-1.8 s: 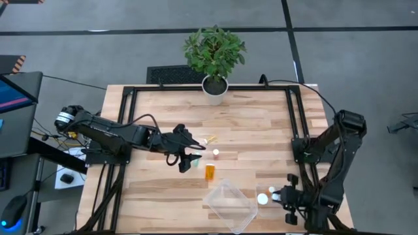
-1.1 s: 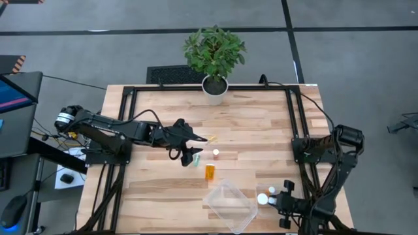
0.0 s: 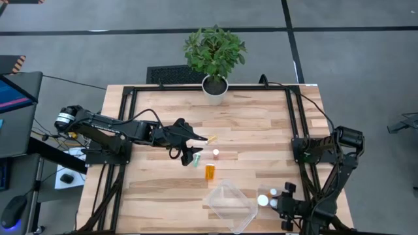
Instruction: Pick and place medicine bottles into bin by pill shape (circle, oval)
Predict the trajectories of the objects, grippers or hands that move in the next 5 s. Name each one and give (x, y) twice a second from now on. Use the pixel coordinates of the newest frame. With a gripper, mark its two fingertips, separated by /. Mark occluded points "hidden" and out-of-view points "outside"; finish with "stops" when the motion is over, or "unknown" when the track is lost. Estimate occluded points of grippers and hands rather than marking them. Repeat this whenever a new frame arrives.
robot's left gripper: (199, 138)/(202, 149) (199, 137)/(202, 148) (199, 137)/(203, 148) (195, 155)/(201, 162) (200, 170)/(209, 175) (204, 167)/(213, 173) (202, 168)/(213, 175) (203, 170)/(214, 177) (203, 169)/(214, 177) (204, 170)/(212, 176) (207, 171)/(212, 175)
robot's right gripper: (270, 207)/(271, 198) (272, 208)/(273, 199) (274, 207)/(275, 197) (276, 191)/(277, 182) (274, 184)/(275, 175) (273, 183)/(274, 174) (272, 182)/(274, 173) (271, 181)/(273, 173) stops

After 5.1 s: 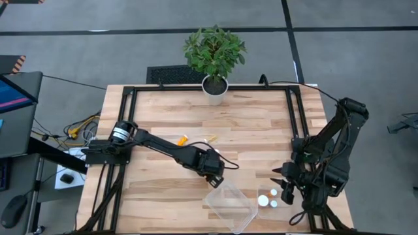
large orange pill bottle: hidden hidden hidden (240, 152) (242, 153) (243, 153) (243, 153) (243, 154) (250, 161) (268, 177) (285, 193)
robot's left gripper: (208, 170)/(213, 175) (216, 154)/(219, 161) (229, 150)/(230, 158) (235, 150)/(236, 159) (236, 150)/(237, 159) (238, 150)/(238, 158) (238, 149)/(239, 158) (237, 149)/(238, 158) (220, 144)/(222, 156) (216, 141)/(217, 153) (216, 139)/(217, 151)
robot's right gripper: (269, 178)/(271, 169) (264, 171)/(266, 160) (253, 168)/(253, 150) (245, 162)/(246, 145) (246, 163)/(246, 145) (245, 161)/(245, 144) (245, 160)/(245, 148) (245, 159)/(245, 148) (254, 163)/(254, 152) (288, 186)/(288, 175) (291, 196)/(292, 185)

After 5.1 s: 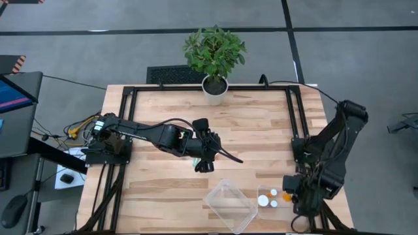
robot's left gripper: (215, 139)/(217, 150) (215, 137)/(217, 149) (215, 136)/(217, 148) (215, 135)/(217, 147) (215, 135)/(217, 147) (215, 135)/(218, 147) (217, 135)/(219, 147) (217, 136)/(219, 147) (208, 138)/(209, 150) (196, 144)/(201, 153) (190, 153)/(196, 159)
robot's right gripper: (292, 199)/(293, 188) (290, 203)/(291, 192) (289, 204)/(290, 193) (288, 203)/(288, 192) (288, 204)/(288, 193) (287, 204)/(288, 193) (289, 206)/(289, 195) (289, 209)/(289, 196) (290, 208)/(291, 195) (278, 191)/(280, 179) (274, 186)/(277, 174)

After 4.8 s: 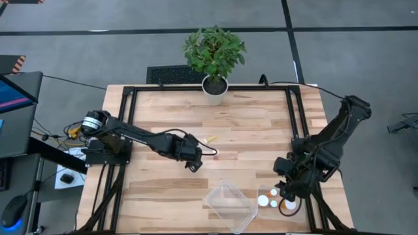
robot's left gripper: (188, 151)/(194, 157) (191, 159)/(197, 165) (190, 163)/(197, 168) (191, 163)/(197, 168) (193, 165)/(196, 167) (200, 166)/(202, 169) (211, 154)/(212, 159) (214, 155)/(215, 160) (217, 154)/(217, 160) stops
robot's right gripper: (275, 187)/(277, 175) (273, 186)/(276, 174) (273, 186)/(275, 174) (273, 186)/(275, 174) (270, 184)/(273, 172) (254, 176)/(256, 164) (238, 168)/(238, 154) (231, 162)/(231, 148) (229, 159)/(228, 145) (229, 158)/(227, 146) (228, 154)/(227, 148)

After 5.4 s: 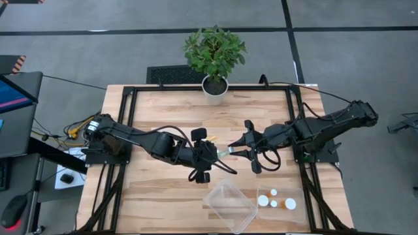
green pill bottle: (226, 152) (233, 166) hidden hidden hidden hidden hidden hidden hidden hidden (243, 207)
robot's left gripper: (215, 152)/(216, 160) (196, 145)/(199, 157) (180, 126)/(185, 138) (172, 125)/(177, 137) (171, 124)/(175, 136) (171, 123)/(176, 135) (171, 123)/(176, 135) (171, 123)/(176, 135) (171, 126)/(175, 138) (170, 132)/(174, 145) (161, 137)/(167, 153)
robot's right gripper: (229, 154)/(229, 148) (237, 167)/(236, 161) (235, 184)/(234, 178) (238, 206)/(238, 200) (243, 212)/(242, 206) (242, 208)/(242, 202) (243, 210)/(243, 203) (244, 210)/(243, 202) (241, 215)/(240, 203) (240, 198)/(239, 186) (223, 162)/(222, 149)

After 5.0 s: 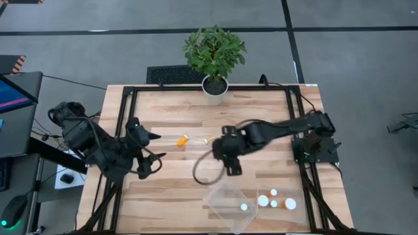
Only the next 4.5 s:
robot's left gripper: (161, 137)/(167, 153) (153, 138)/(159, 154) stops
robot's right gripper: (223, 162)/(222, 149) (213, 162)/(211, 149) (215, 160)/(213, 149) (214, 159)/(212, 147) (214, 157)/(213, 146) (216, 158)/(215, 147) (216, 158)/(215, 148) (216, 156)/(215, 151) (215, 156)/(215, 150) (227, 159)/(227, 153)

